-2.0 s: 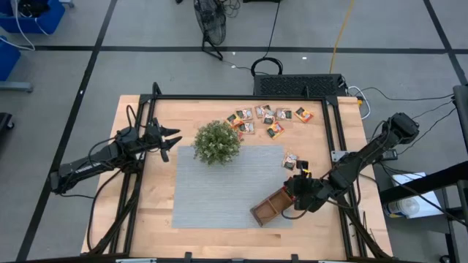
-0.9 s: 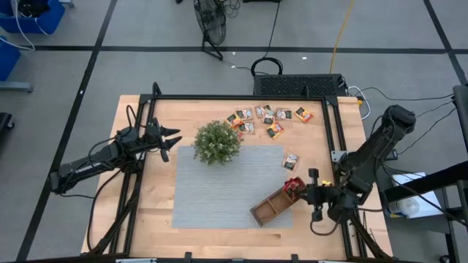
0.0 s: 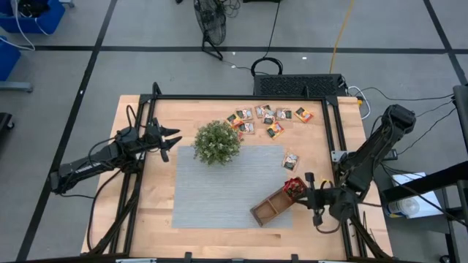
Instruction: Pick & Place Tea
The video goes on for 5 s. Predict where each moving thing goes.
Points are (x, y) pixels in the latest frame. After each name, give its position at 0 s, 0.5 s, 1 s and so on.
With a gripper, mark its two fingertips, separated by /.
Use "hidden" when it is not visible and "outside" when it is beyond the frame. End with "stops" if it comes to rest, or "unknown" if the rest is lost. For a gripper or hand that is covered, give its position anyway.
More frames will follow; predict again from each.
grey tea packet: (290, 161) (290, 161) (290, 161) (290, 161) (291, 160) (291, 159) (292, 158) (291, 157) (290, 153) (290, 148) (290, 147)
robot's right gripper: (290, 200)/(290, 200) (288, 157)/(288, 157) (289, 160)/(292, 150) (290, 163)/(293, 152) (293, 159)/(296, 148) (294, 155)/(295, 152) (301, 149)/(301, 149) (302, 159)/(302, 159) (288, 147)/(288, 147) (289, 150)/(290, 144) (290, 153)/(293, 144)

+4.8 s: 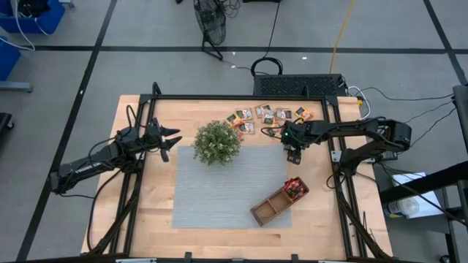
grey tea packet: (290, 148) (290, 147) hidden (295, 134) (295, 133) (291, 131) (278, 138) (276, 153) (265, 168) (263, 164) (263, 158)
robot's left gripper: (181, 131)/(183, 137) (181, 131)/(183, 137) (181, 131)/(183, 137) (181, 131)/(183, 137) (181, 131)/(183, 137) (181, 131)/(183, 137) (181, 131)/(183, 137) (181, 131)/(183, 137) (177, 122)/(180, 128) (175, 121)/(177, 126) (188, 132)/(188, 136)
robot's right gripper: (292, 153)/(295, 143) (293, 149)/(294, 146) (289, 133)/(289, 133) (296, 141)/(300, 132) (300, 143)/(305, 135) (299, 139)/(299, 138) (278, 142)/(278, 142) (274, 156)/(274, 156) (264, 170)/(264, 170) (262, 165)/(262, 165) (261, 161)/(262, 161)

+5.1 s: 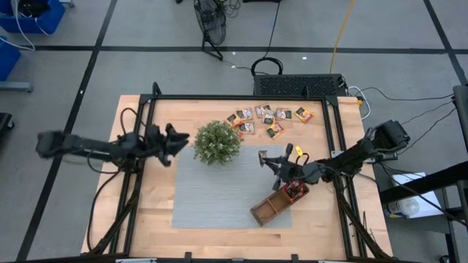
grey tea packet: (263, 157) (264, 155) (267, 147) (269, 143) (269, 143) (267, 144) (259, 151) (250, 157) (248, 163) stops
robot's left gripper: (191, 136)/(190, 142) (235, 162)/(236, 171) (266, 151)/(269, 159) (262, 136)/(266, 143) (264, 136)/(269, 142) (266, 138)/(267, 139) (254, 132)/(254, 132) (245, 150)/(245, 150) (245, 165)/(245, 165) stops
robot's right gripper: (261, 159)/(261, 159) (261, 158)/(262, 158) (267, 144)/(267, 144) (269, 141)/(269, 141) (268, 143)/(268, 143) (268, 142)/(268, 142) (265, 147)/(266, 146) (265, 154)/(265, 153) (262, 167)/(262, 163) (250, 170)/(249, 161) (248, 171)/(246, 163)

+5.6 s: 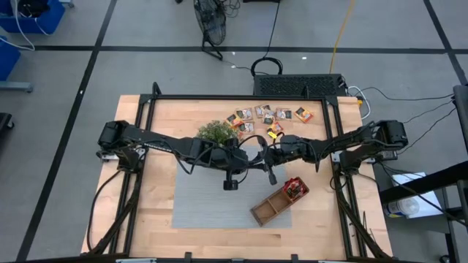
grey tea packet: (247, 164) (254, 174) (272, 197) (273, 199) (272, 200) (275, 198) stops
robot's left gripper: (246, 166)/(246, 166) (248, 166)/(248, 170) (248, 159)/(248, 163) (250, 159)/(250, 161) (250, 159)/(250, 161) (250, 159)/(250, 161) (250, 159)/(250, 161) (255, 157)/(255, 159) (249, 138)/(249, 140) (239, 134)/(239, 135) (239, 135)/(239, 137)
robot's right gripper: (245, 166)/(245, 165) (248, 166)/(248, 166) (274, 195)/(274, 195) (273, 199)/(273, 199) (271, 198)/(271, 198) (271, 198)/(271, 193) (271, 195)/(270, 189) (281, 157)/(283, 151) (284, 118)/(286, 114) (286, 105)/(291, 102) (287, 111)/(291, 109)

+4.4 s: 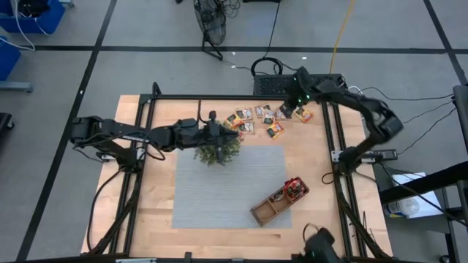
grey tea packet: (284, 114) (284, 114) (284, 114) (282, 115) (279, 116) (276, 117) (275, 117) (275, 118) (274, 118) hidden hidden
robot's right gripper: (284, 105)/(288, 102) (288, 111)/(292, 109) (286, 110)/(290, 109) (283, 113)/(288, 111) (281, 113)/(285, 112) (278, 114)/(281, 112) (283, 114)/(287, 110) (278, 111)/(282, 108) (268, 115)/(271, 111) (269, 119)/(273, 115) (279, 122)/(283, 117)

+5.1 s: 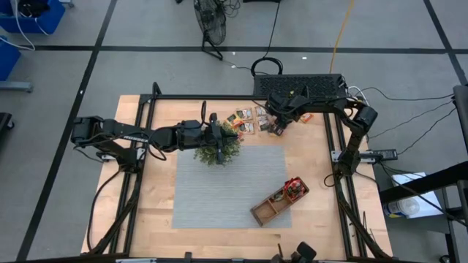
grey tea packet: hidden (282, 122) (290, 124) (293, 125) (295, 126) (295, 126) (295, 126) (295, 126) (296, 126) stops
orange tea packet: (276, 129) (278, 131) (286, 135) (287, 136) (287, 136) stops
robot's right gripper: (282, 122)/(285, 118) (268, 117)/(271, 113) (280, 123)/(283, 119) (273, 123)/(276, 119) (272, 134)/(275, 128) (274, 132)/(274, 131) (272, 121)/(273, 119) (268, 125)/(275, 116) (281, 127)/(288, 118) (284, 123)/(291, 115) (287, 125)/(294, 117)

